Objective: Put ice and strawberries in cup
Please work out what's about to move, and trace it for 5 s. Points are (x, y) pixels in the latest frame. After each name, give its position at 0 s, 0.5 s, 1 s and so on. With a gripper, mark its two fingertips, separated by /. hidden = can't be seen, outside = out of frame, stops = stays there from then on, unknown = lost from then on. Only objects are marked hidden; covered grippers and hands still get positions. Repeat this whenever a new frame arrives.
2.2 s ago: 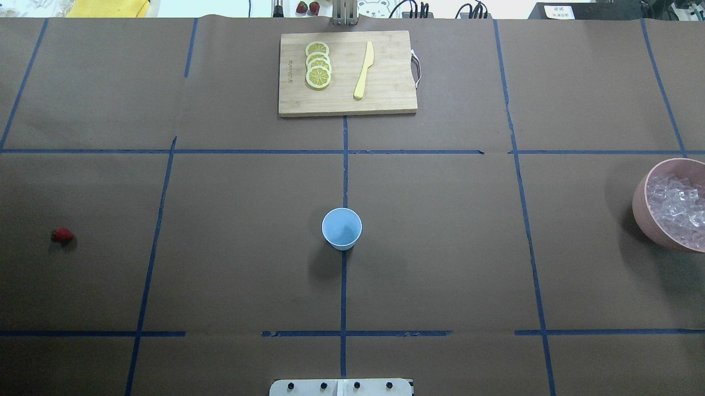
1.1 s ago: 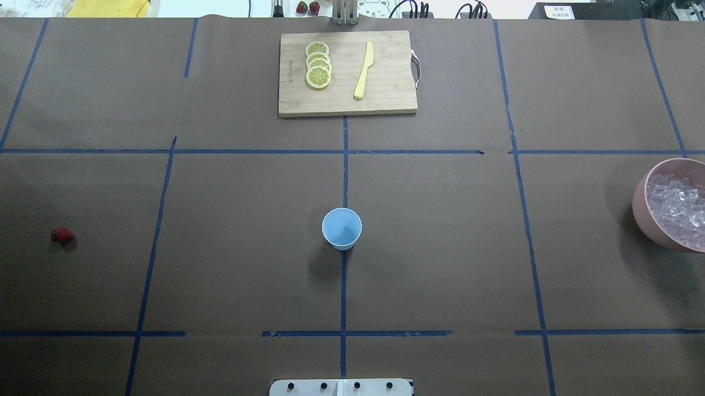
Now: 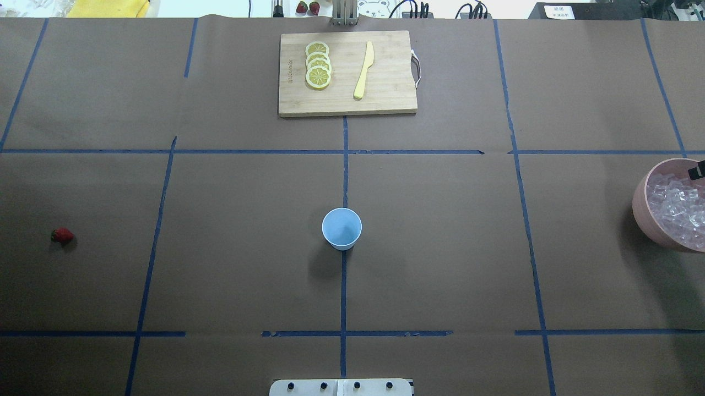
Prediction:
clear ice cube: (684, 198) (684, 198) (684, 198) (684, 198) (684, 198) (684, 198) (684, 198) (686, 192) (681, 174) (643, 149) (526, 155)
robot's right gripper: (687, 178)/outside (676, 184)/outside (668, 186)/outside (671, 189)/outside (668, 196)/(704, 192) (675, 202)/outside (682, 201)/(695, 199) (681, 197)/(692, 196) (689, 180)/(701, 179) (645, 151)/(657, 150) (521, 152)/(533, 152)

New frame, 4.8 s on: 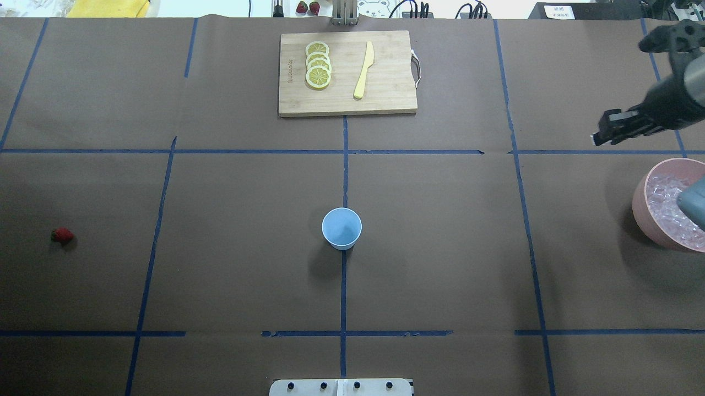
clear ice cube: (596, 140) (447, 172) (362, 197) hidden hidden (342, 234) stops
robot's right gripper: (588, 144)/(600, 143) (442, 172)/(456, 172) (338, 204)/(351, 205) (332, 224)/(344, 225) (327, 225)/(349, 227) (318, 216)/(364, 220) (377, 189)/(424, 186) (492, 167)/(535, 159) (612, 174)/(651, 159) (683, 191)/outside (690, 198)/outside

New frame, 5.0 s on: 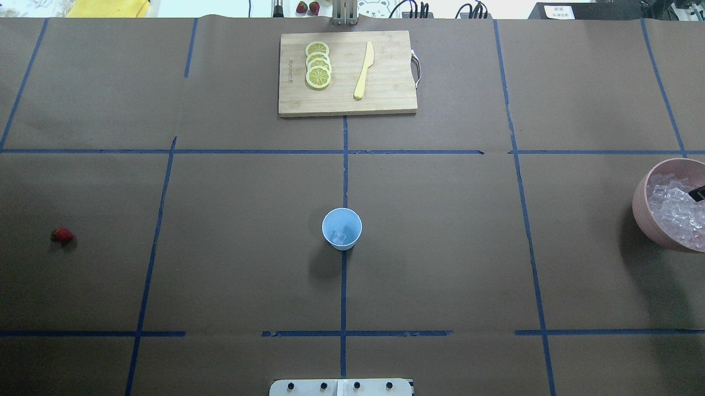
clear ice cube: (674, 218) (674, 218) (674, 218) (674, 218) (674, 218) (674, 218) (677, 207) (670, 174) (589, 152) (498, 161) hidden
robot's right gripper: (689, 199)/outside (674, 208)/(703, 185) (670, 215)/(698, 193) (669, 219)/(698, 197) (667, 223)/(692, 203) (669, 219)/(679, 211) (671, 212)/(681, 204) (668, 172)/(682, 168) (584, 142)/(599, 142) (439, 173)/(454, 174) (349, 214)/(365, 216)

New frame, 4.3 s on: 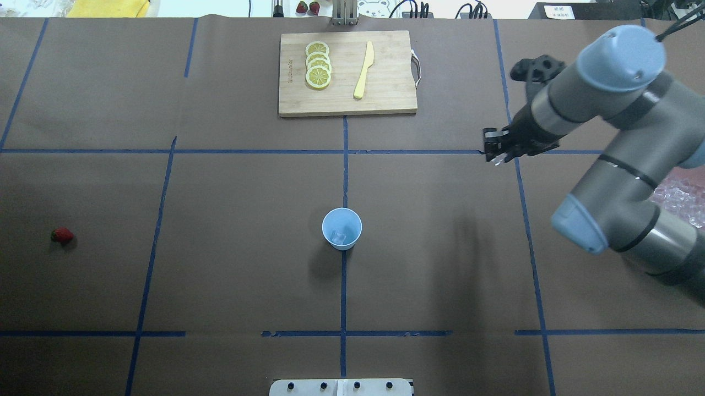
clear ice cube: (498, 161) hidden hidden hidden (339, 231) stops
robot's right gripper: (481, 161)/(496, 162) (365, 202)/(381, 204) (336, 226)/(353, 228) (330, 224)/(358, 227) (322, 220)/(369, 223) (375, 194)/(421, 192) (500, 168)/(545, 157) (622, 178)/(660, 161) (655, 206)/(688, 189) (675, 224)/outside (680, 228)/outside

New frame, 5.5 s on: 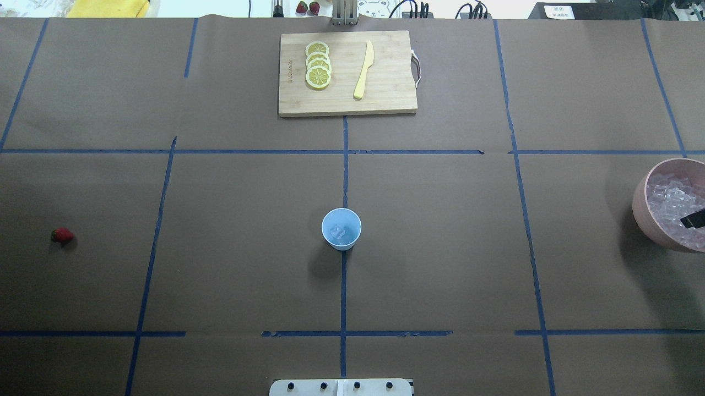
clear ice cube: (697, 222) (699, 221) (696, 196) (675, 154) (554, 151) (412, 178) (345, 211) (343, 225) stops
robot's right gripper: (681, 225)/outside (690, 224)/(701, 219) (700, 206)/outside (667, 150)/(681, 147) (542, 138)/(557, 137) (400, 176)/(416, 177) (332, 208)/(348, 210) (329, 214)/(349, 216) (316, 208)/(363, 213) (362, 167)/(409, 168) (483, 115)/(529, 110)

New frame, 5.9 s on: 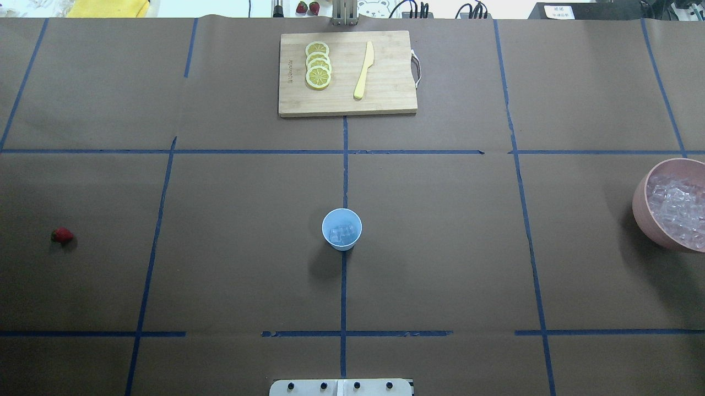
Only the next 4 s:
robot's left gripper: outside outside outside (4, 200)/(43, 208) (27, 220)/(67, 227) (30, 226)/(70, 233) (43, 233)/(81, 239) (51, 234)/(82, 239) (63, 234)/(78, 236)

